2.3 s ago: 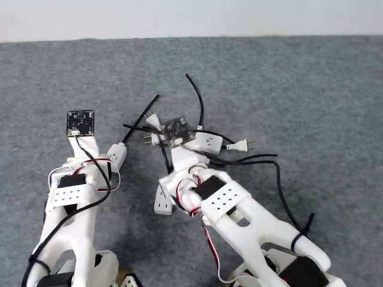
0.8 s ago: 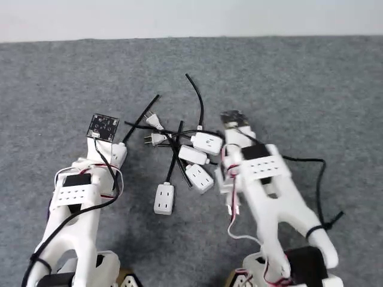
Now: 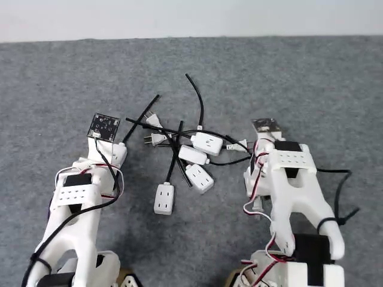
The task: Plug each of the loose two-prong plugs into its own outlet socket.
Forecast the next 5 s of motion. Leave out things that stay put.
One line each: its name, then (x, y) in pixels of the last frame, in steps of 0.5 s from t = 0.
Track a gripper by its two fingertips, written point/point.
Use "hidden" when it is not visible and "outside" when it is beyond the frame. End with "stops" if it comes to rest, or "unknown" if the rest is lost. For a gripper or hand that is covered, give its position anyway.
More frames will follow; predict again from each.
white two-prong plug with black cord: (257, 205) (258, 207) (252, 207) (254, 208) (255, 208) (254, 210) (250, 211) (252, 211) (253, 211) (254, 210) (251, 209)
right gripper: (251, 199)/(262, 198) (251, 200)/(263, 199) (244, 200)/(260, 198) (243, 203)/(261, 200) (247, 202)/(260, 200) (247, 206)/(260, 203) (242, 207)/(256, 203) stops

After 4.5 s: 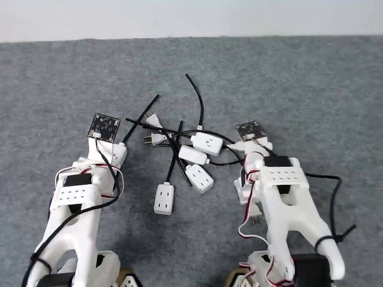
left gripper: (105, 178)/(113, 181) (105, 178)/(113, 181) (105, 178)/(113, 181) (103, 176)/(111, 180) (114, 191)/(121, 198) (114, 201)/(121, 207) (114, 201)/(121, 208) (114, 202)/(120, 208) (113, 202)/(120, 208) (111, 199)/(119, 203) (109, 196)/(117, 200)
right gripper: (245, 204)/(258, 201) (242, 204)/(255, 201) (242, 202)/(254, 199) (205, 181)/(217, 176) (167, 184)/(177, 176) (165, 191)/(174, 184) (166, 191)/(176, 184) (168, 192)/(178, 185) (168, 191)/(179, 185) (166, 188)/(176, 184) (163, 186)/(174, 183)

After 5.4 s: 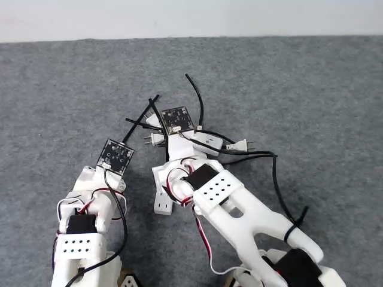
white two-prong plug with black cord: hidden hidden (230, 170) (230, 171) (230, 171) (229, 172) (227, 190) (224, 202) hidden hidden hidden
white outlet socket with black cord: (164, 199) (164, 199) (164, 199) (163, 199) (154, 190) (149, 186) (150, 187) (155, 186) stops
left gripper: (109, 196)/(117, 200) (124, 200)/(135, 203) (152, 200)/(179, 205) (152, 197)/(179, 203) (143, 191)/(176, 191) (138, 188)/(180, 186) (140, 189)/(187, 187) (131, 185)/(176, 181) (111, 183)/(137, 179) (102, 183)/(114, 182) (103, 182)/(113, 182)
right gripper: (162, 186)/(174, 183) (196, 178)/(207, 176) (226, 164)/(237, 164) (226, 165)/(237, 165) (225, 165)/(237, 165) (223, 167)/(235, 166) (220, 185)/(231, 182) (217, 197)/(228, 194) (187, 188)/(199, 185) (162, 182)/(174, 179) (163, 186)/(174, 182)

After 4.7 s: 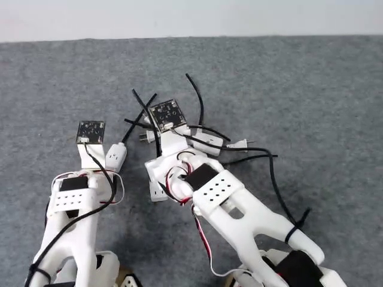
white two-prong plug with black cord: hidden hidden hidden (194, 201) (210, 209) (211, 208) (212, 209) (212, 209) hidden hidden hidden
left gripper: (103, 182)/(113, 182) (103, 182)/(113, 183) (103, 182)/(113, 183) (104, 182)/(113, 183) (104, 182)/(113, 183) (104, 182)/(113, 183) (104, 182)/(113, 183) (105, 184)/(114, 186) (109, 189)/(117, 194) (115, 201)/(122, 208) (111, 203)/(119, 207)
right gripper: (158, 183)/(169, 179) (166, 187)/(177, 183) (174, 192)/(185, 187) (185, 197)/(196, 192) (200, 205)/(211, 199) (201, 205)/(213, 198) (202, 205)/(213, 199) (193, 200)/(203, 194) (169, 186)/(178, 178) (163, 194)/(173, 186) (165, 192)/(175, 185)

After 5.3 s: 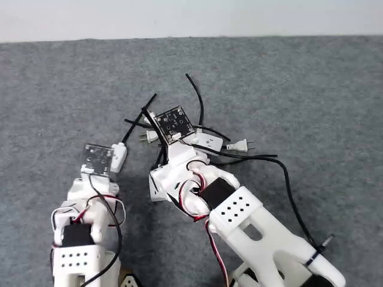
left gripper: (105, 193)/(114, 194) (103, 187)/(112, 188) (102, 182)/(111, 183) stops
right gripper: (165, 186)/(176, 181) (164, 186)/(175, 181) (162, 187)/(173, 182) (160, 186)/(171, 182) (158, 186)/(168, 181) (156, 188)/(166, 182) stops

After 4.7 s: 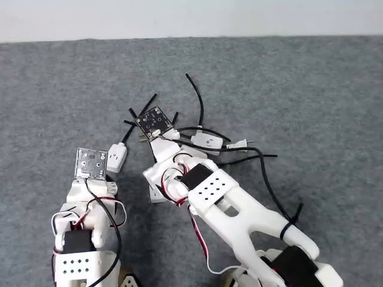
white outlet socket with black cord: (158, 187) (158, 187) (158, 187) (160, 187) (160, 188) (159, 188) (151, 189) (159, 178) (179, 158) (273, 153) (370, 197)
white outlet socket with black cord: (207, 143) (207, 143) (207, 143) (207, 143) (207, 143) (207, 143) (207, 143) hidden hidden (227, 122) (227, 122)
white two-prong plug with black cord: hidden hidden hidden hidden (152, 120) (152, 120) (152, 120) (154, 117) (157, 113) (160, 111) (160, 111)
white two-prong plug with black cord: (153, 136) (153, 136) (153, 136) (153, 136) hidden hidden (153, 136) (155, 133) (157, 128) (155, 124) (154, 123)
white two-prong plug with black cord: (240, 146) (240, 146) (240, 146) (240, 146) (240, 146) (240, 146) (240, 146) (241, 146) (243, 147) (246, 135) (247, 132)
left gripper: (103, 183)/(112, 184) (103, 184)/(112, 184) (103, 184)/(112, 184) (103, 184)/(112, 184) (103, 184)/(112, 184) (103, 184)/(112, 184) (88, 181)/(97, 181) (78, 179)/(87, 178) (78, 179)/(87, 178) (86, 180)/(95, 179) (120, 184)/(131, 185)
right gripper: (154, 188)/(165, 182) (156, 190)/(166, 184) (156, 189)/(166, 183) (157, 188)/(168, 182) (156, 191)/(167, 185) (151, 194)/(161, 187) (146, 197)/(155, 190) (158, 186)/(168, 180) (182, 168)/(193, 163) (270, 159)/(282, 160) (372, 197)/(379, 207)

